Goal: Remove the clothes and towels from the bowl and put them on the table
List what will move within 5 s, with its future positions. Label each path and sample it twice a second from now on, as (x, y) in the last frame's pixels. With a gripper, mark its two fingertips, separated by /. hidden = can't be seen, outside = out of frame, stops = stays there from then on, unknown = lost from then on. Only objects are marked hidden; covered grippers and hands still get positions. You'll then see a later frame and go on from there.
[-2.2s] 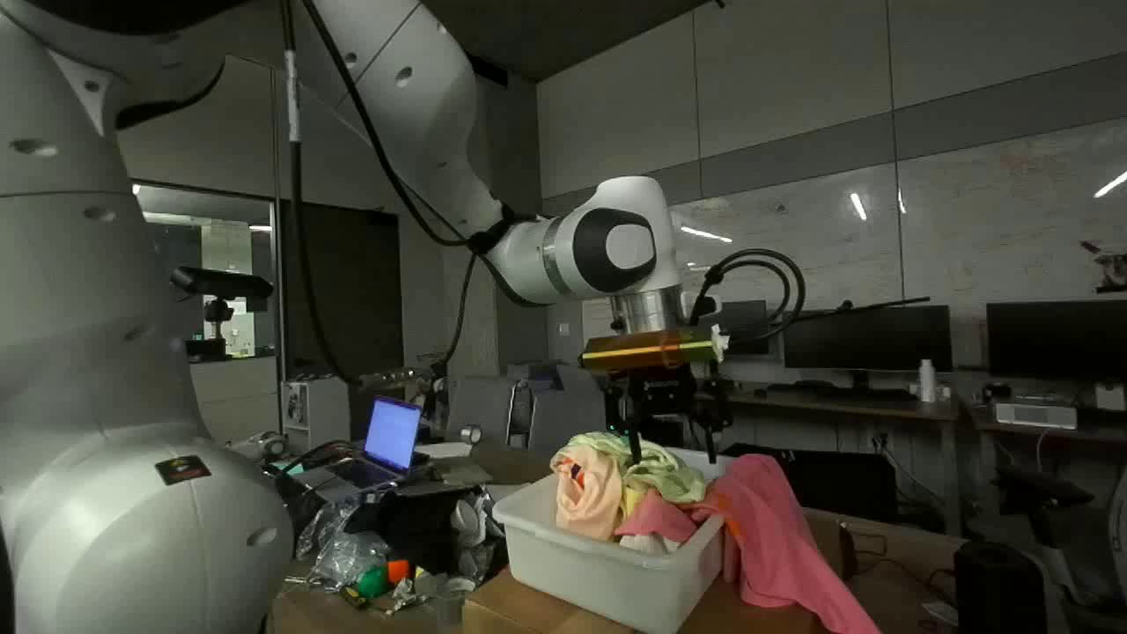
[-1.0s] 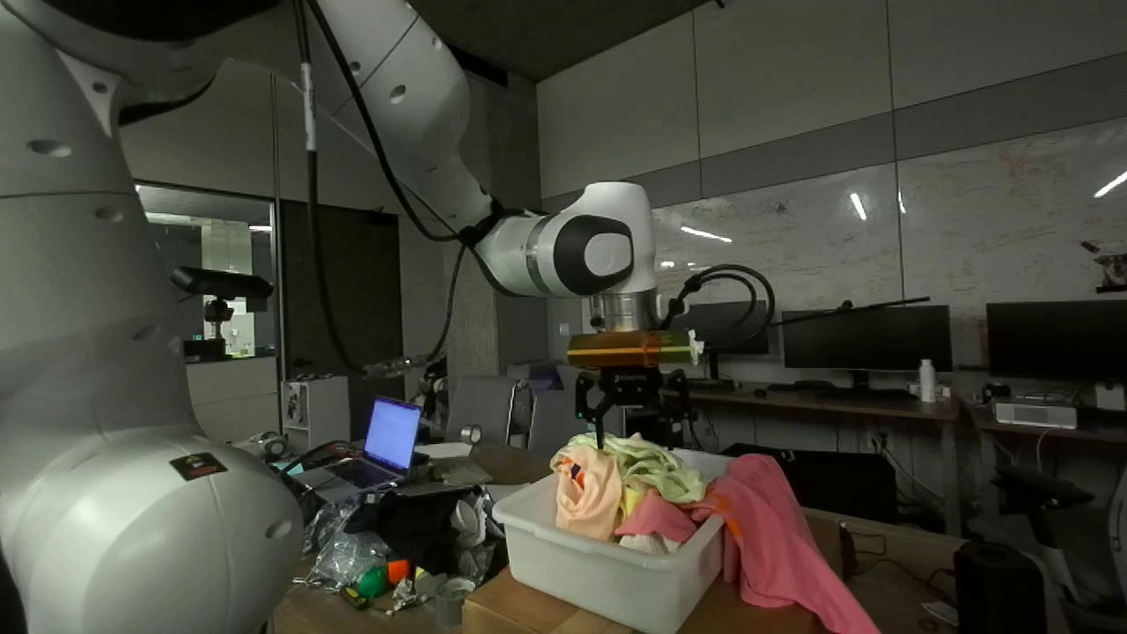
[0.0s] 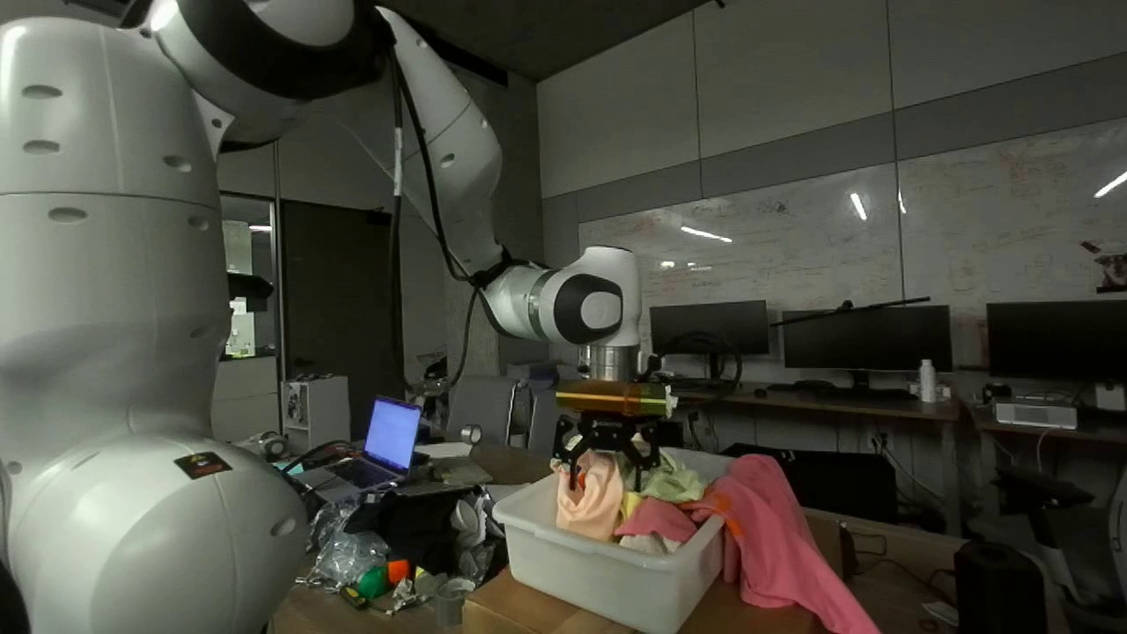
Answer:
peach cloth: (592, 497) (595, 498) (604, 497) (610, 487) (624, 447) (628, 393) (610, 382) (537, 422) (474, 458) (465, 513) (456, 568)
light green cloth: (653, 483) (657, 483) (660, 477) (670, 465) (687, 418) (687, 356) (663, 339) (578, 384) (515, 414) (496, 477) (476, 540)
gripper: (635, 492)/(576, 488) (642, 498)/(598, 495) (639, 488)/(629, 488) (650, 461)/(643, 462) (662, 393)/(654, 395) (658, 320)/(651, 323) (636, 306)/(629, 309) (557, 353)/(550, 355) (500, 374)/(493, 375) (481, 373)/(475, 374) (495, 373)/(482, 374)

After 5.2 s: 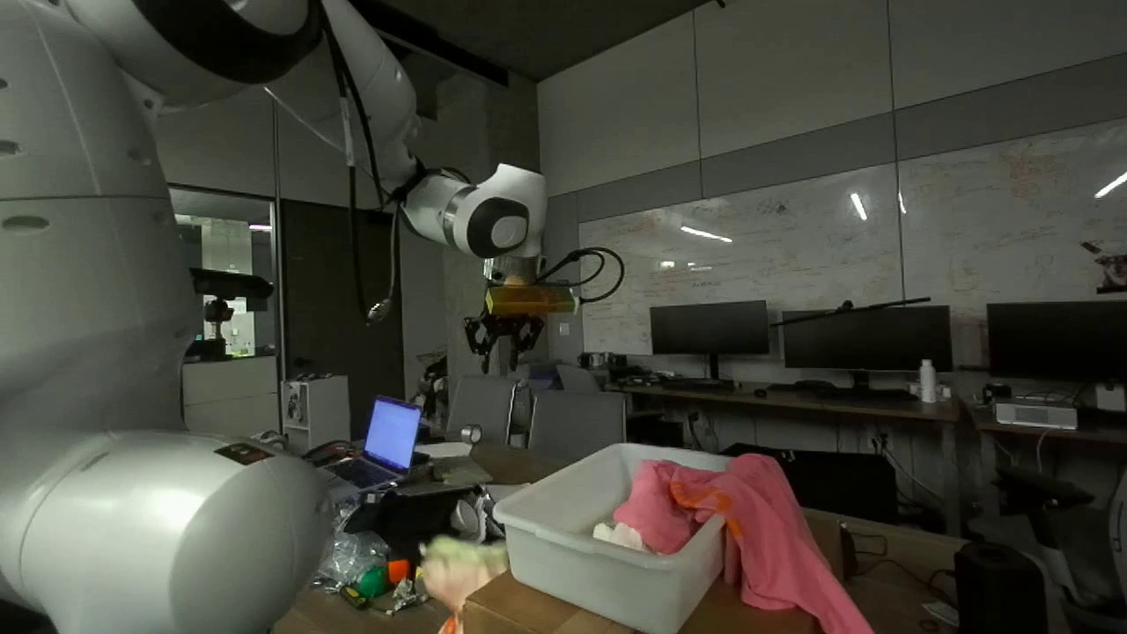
white cloth: (629, 537) (629, 537) (629, 537) (629, 537) (628, 537) (627, 538) (625, 539) (624, 539) (626, 536) (629, 532) (634, 515)
gripper: (511, 369)/(486, 371) (584, 369)/(538, 382) (666, 417)/(612, 432) (684, 462)/(626, 471) (690, 480)/(632, 483) (712, 493)/(654, 496) (712, 517)/(655, 520) (711, 537)/(653, 539) (703, 543)/(669, 545) (695, 541)/(684, 542) (704, 520)/(693, 521)

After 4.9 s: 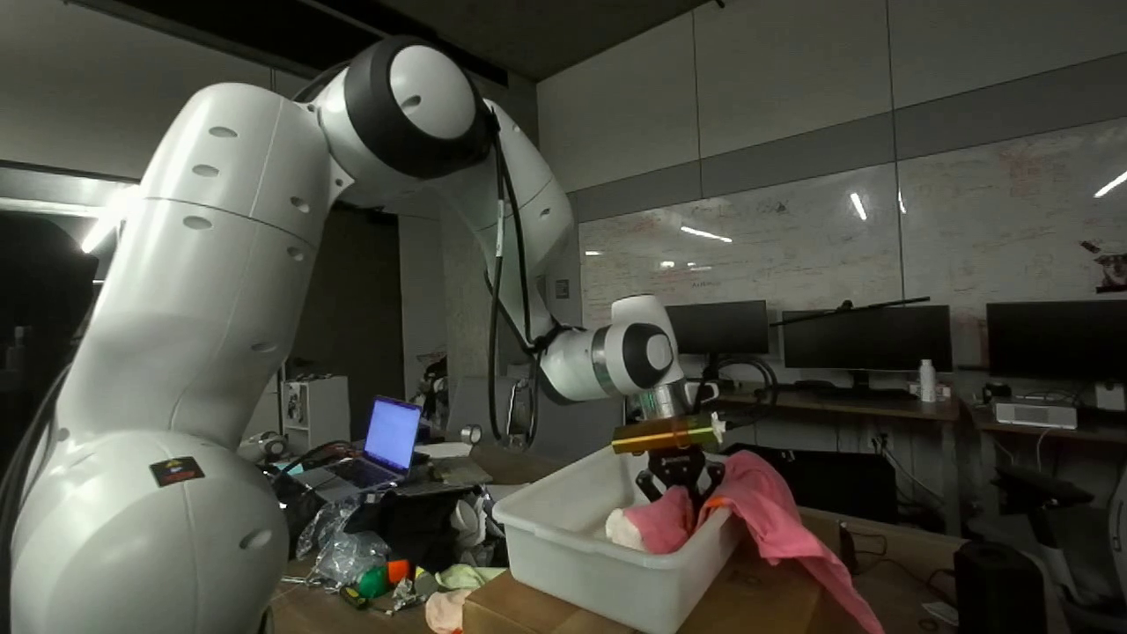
pink garment: (750, 523) (737, 478) (724, 433) (697, 407) (644, 417) (590, 429) (552, 436) (526, 425) (496, 422) (483, 495) (488, 581)
white cloth: (632, 528) (640, 477) (648, 427) (636, 396) (585, 406) (532, 421) (493, 437) (469, 422) (446, 408) (435, 496) (435, 611)
gripper: (700, 532)/(689, 533) (711, 457)/(701, 459) (701, 373)/(691, 377) (678, 335)/(669, 340) (617, 348)/(610, 354) (545, 370)/(538, 376) (500, 393)/(494, 398) (486, 379)/(479, 384) (455, 359)/(448, 363) (464, 368)/(446, 379) (529, 361)/(496, 389)

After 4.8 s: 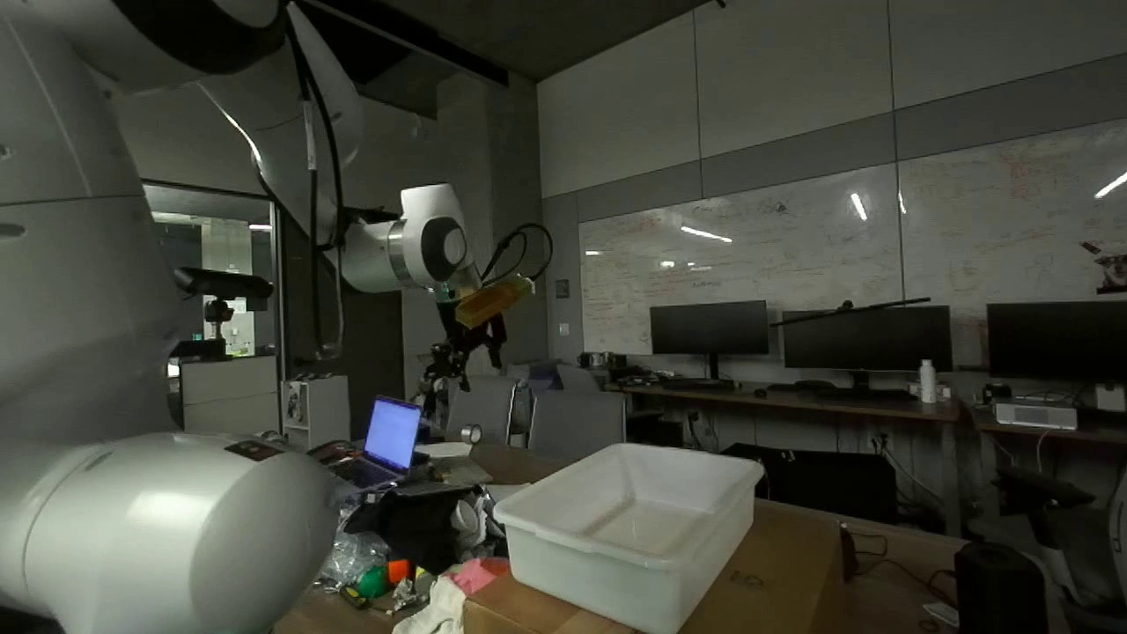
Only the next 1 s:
gripper: (495, 367)/(467, 388) (572, 361)/(535, 392) (585, 370)/(528, 394)

